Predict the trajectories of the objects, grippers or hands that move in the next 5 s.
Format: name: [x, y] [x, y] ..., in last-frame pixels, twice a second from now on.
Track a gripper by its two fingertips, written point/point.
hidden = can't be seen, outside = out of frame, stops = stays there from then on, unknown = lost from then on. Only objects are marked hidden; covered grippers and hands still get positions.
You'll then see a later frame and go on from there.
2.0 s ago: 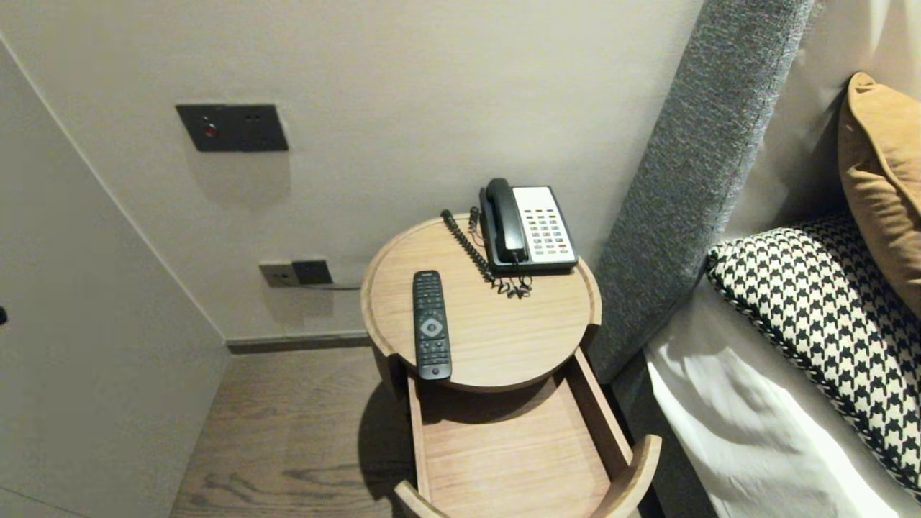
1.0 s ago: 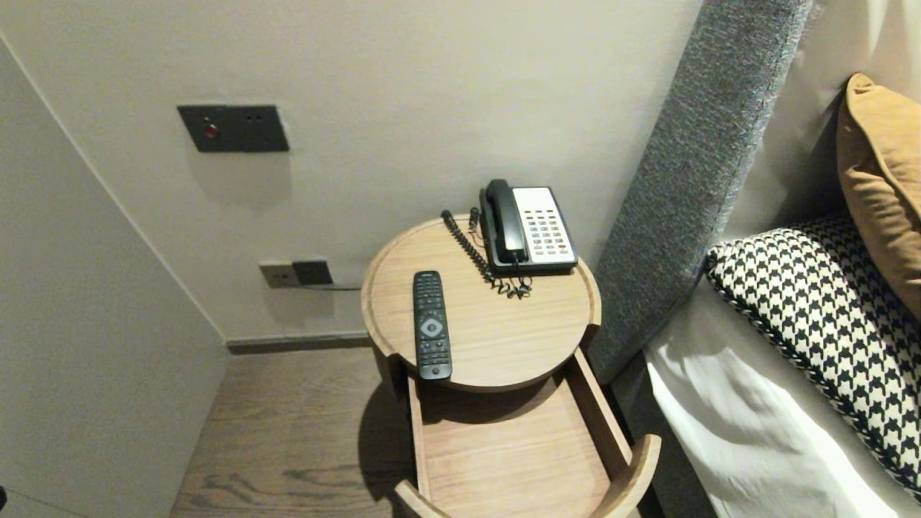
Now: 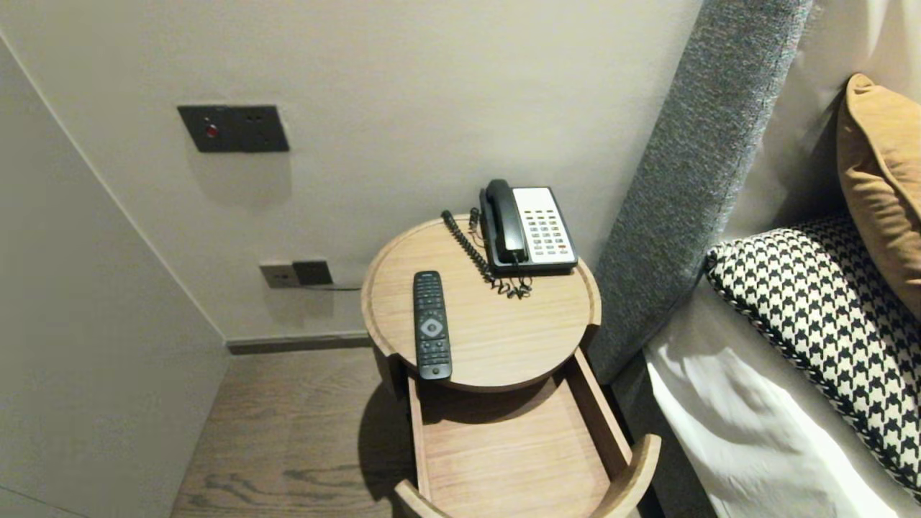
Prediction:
wooden drawer with curved front: [514, 458] [514, 458] [514, 458] [514, 458] [514, 458] [514, 458] [514, 458] [514, 458] [512, 446] [507, 433] [497, 400]
robot's left gripper: outside outside [179, 487]/[181, 488] [292, 487]/[294, 488] [341, 516]/[343, 517] outside outside outside [405, 498]/[406, 499] [400, 472]/[402, 473] [397, 428]/[399, 428]

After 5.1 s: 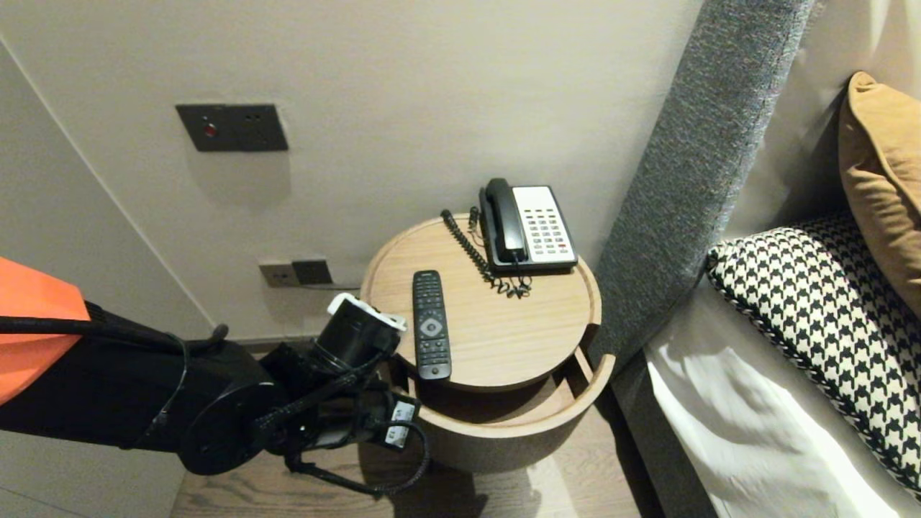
wooden drawer with curved front: [494, 390] [492, 385] [491, 379] [489, 374] [489, 374] [489, 374] [489, 374] [489, 374] [488, 368] [485, 359] [484, 357]
robot's left gripper: [401, 413]/[402, 413] [394, 394]/[395, 394] [385, 380]/[386, 380] [382, 374]/[383, 374] [400, 413]/[402, 413] [415, 442]/[416, 443] [420, 430]/[421, 431] [410, 416]/[411, 416] [406, 400]/[407, 400] [401, 385]/[403, 385] [395, 372]/[396, 372]

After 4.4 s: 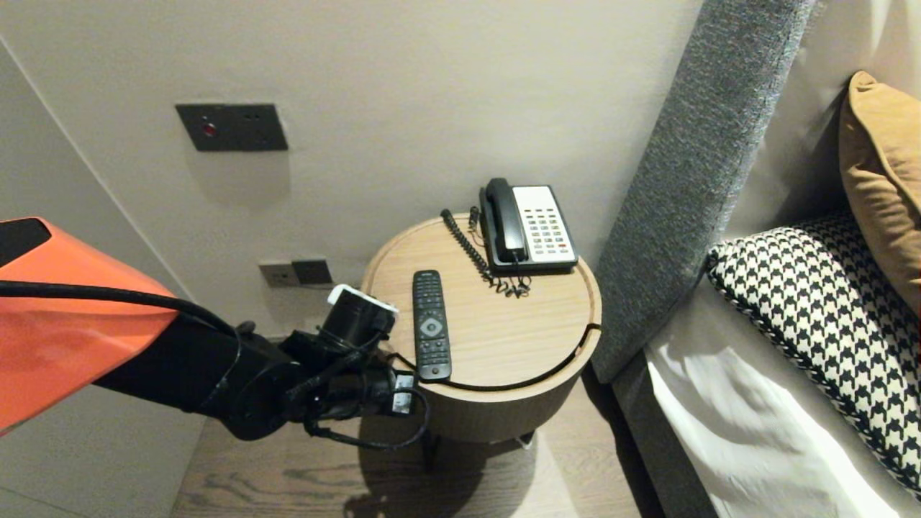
robot's left gripper: [405, 391]/[406, 391] [395, 372]/[396, 372] [392, 365]/[393, 365] [369, 347]/[371, 347] [292, 330]/[293, 330] [54, 349]/[56, 349] outside outside outside outside outside

